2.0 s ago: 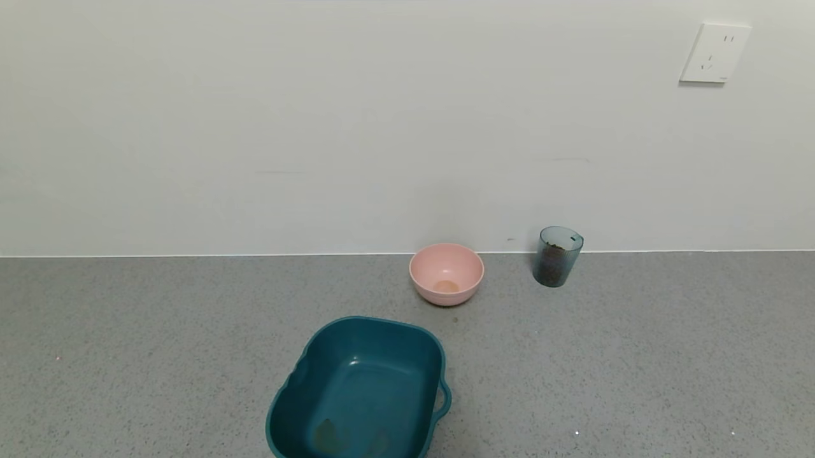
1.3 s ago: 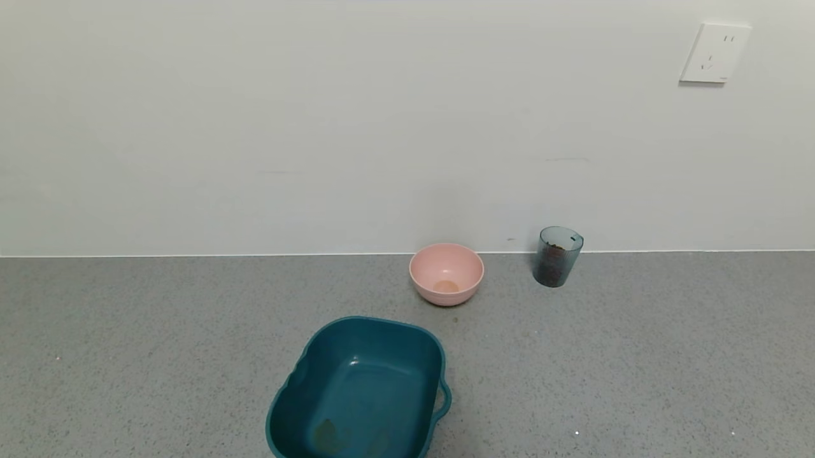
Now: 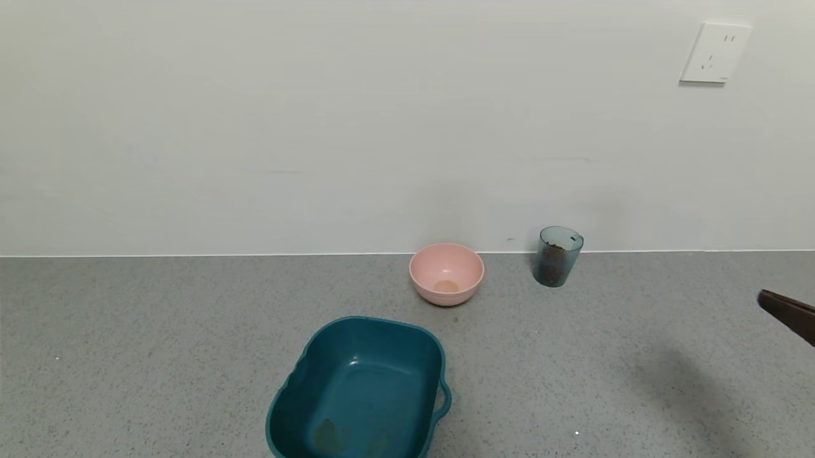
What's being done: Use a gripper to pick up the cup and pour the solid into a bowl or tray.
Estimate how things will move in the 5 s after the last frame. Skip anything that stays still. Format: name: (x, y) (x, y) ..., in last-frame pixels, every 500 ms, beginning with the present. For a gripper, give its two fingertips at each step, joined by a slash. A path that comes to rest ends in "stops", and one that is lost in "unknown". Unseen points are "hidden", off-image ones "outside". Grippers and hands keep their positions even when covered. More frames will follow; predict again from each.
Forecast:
robot's right gripper: (761, 295)/outside (636, 276)/(692, 270) (576, 286)/(625, 279) (547, 283)/(592, 277) (536, 270)/(580, 265) (535, 258)/(579, 254) (534, 252)/(577, 249) stops

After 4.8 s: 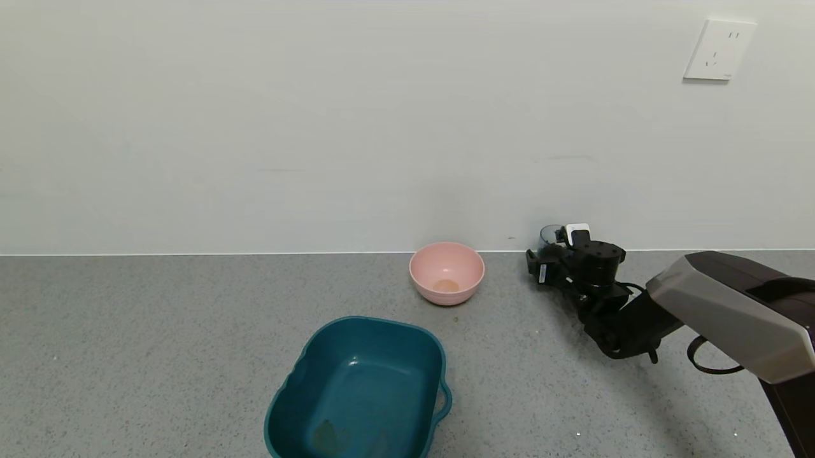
translucent blue cup: (556, 257) (556, 256) (556, 256) (557, 250) (547, 240) (532, 235) (516, 242) (501, 253) (487, 259) (472, 266) (457, 272)
brown coffee beans: (553, 263) (553, 263) (553, 263) (554, 257) (546, 248) (532, 244) (518, 251) (504, 261) (490, 268) (476, 275) (462, 281)
robot's right gripper: (530, 251)/(573, 250) (535, 250)/(569, 249) (536, 250)/(570, 249) (539, 248)/(575, 245) (530, 239)/(570, 231) (512, 243)/(552, 225) (502, 253)/(541, 228) (486, 274)/(522, 244) (471, 290)/(502, 254) (451, 301)/(475, 259) (445, 302)/(462, 257)

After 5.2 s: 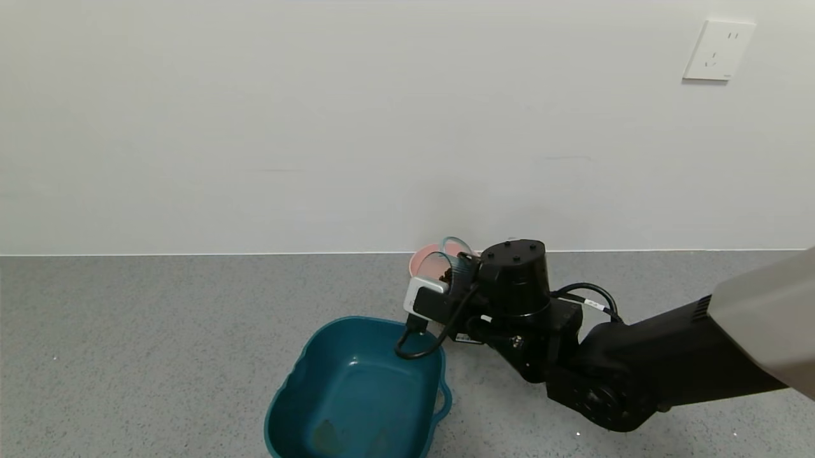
translucent blue cup: (451, 274) (440, 282) (436, 288) (435, 291) (434, 293) (434, 294) (434, 296) (433, 298) (431, 300) stops
brown coffee beans: (456, 282) (444, 291) (438, 298) (434, 305) (431, 311) (429, 317) (423, 329) (409, 359) (399, 381) (396, 391) (394, 396)
robot's right gripper: (445, 302)/(460, 257) (443, 305)/(449, 259) (443, 308)/(441, 262) (443, 314)/(435, 270) (445, 315)/(431, 273) (445, 316)/(428, 275) (447, 316)/(427, 278) (446, 319)/(423, 282) (445, 319)/(421, 282) stops

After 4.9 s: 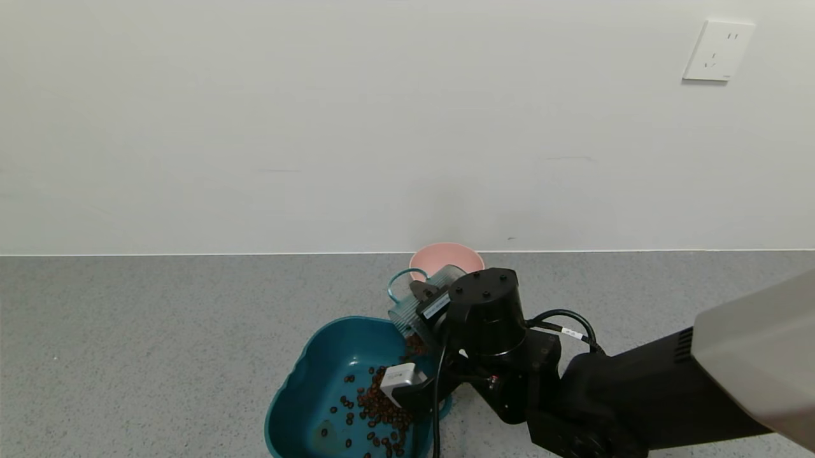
translucent blue cup: (427, 303) (427, 303) (430, 302) (432, 297) (430, 284) (455, 263) (478, 256) (499, 268) (509, 278) (507, 291) (506, 302)
robot's right gripper: (441, 321)/(417, 284) (441, 320)/(417, 283) (442, 320)/(421, 281) (440, 318)/(428, 272) (433, 308)/(439, 257) (443, 288)/(466, 239) (461, 272)/(502, 237) (476, 282)/(525, 261) (478, 281)/(529, 269) (475, 292)/(523, 283) (483, 300)/(527, 292)

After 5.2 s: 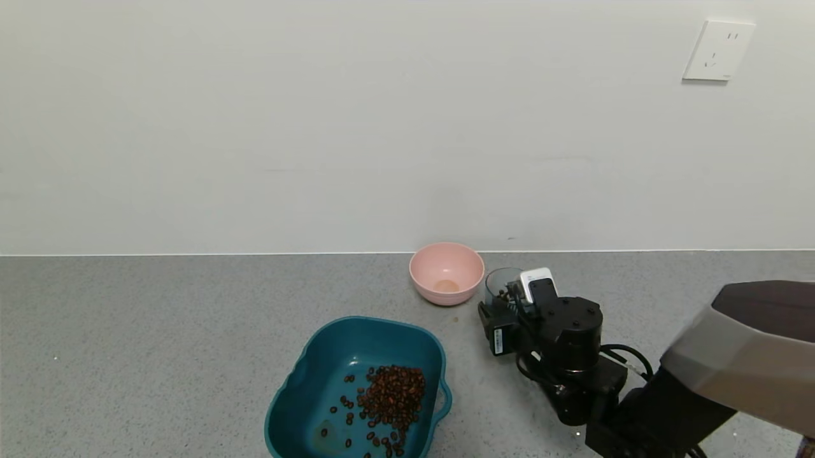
robot's right gripper: (485, 305)/(527, 297) (481, 306)/(522, 299) (481, 308)/(521, 301) (479, 309)/(522, 302) (476, 311)/(524, 302) (479, 316)/(528, 304) (493, 325)/(546, 308) (527, 340)/(586, 315) (611, 382)/(676, 335) (721, 424)/(789, 357) outside

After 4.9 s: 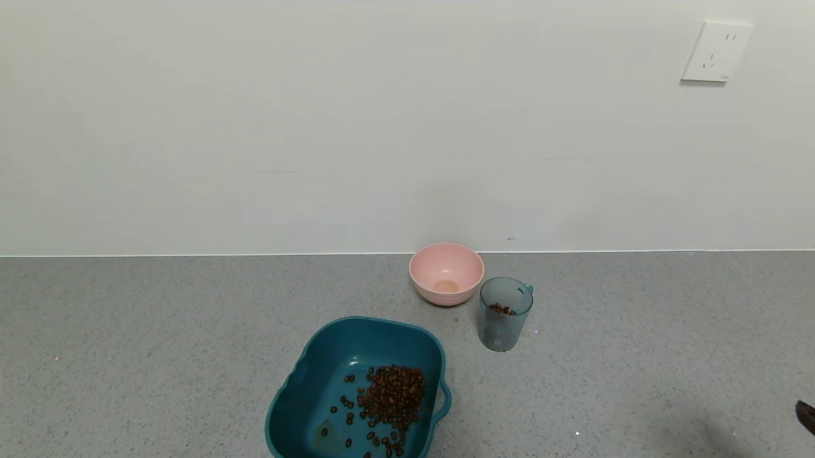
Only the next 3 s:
robot's right gripper: (804, 407)/outside outside outside outside outside outside outside

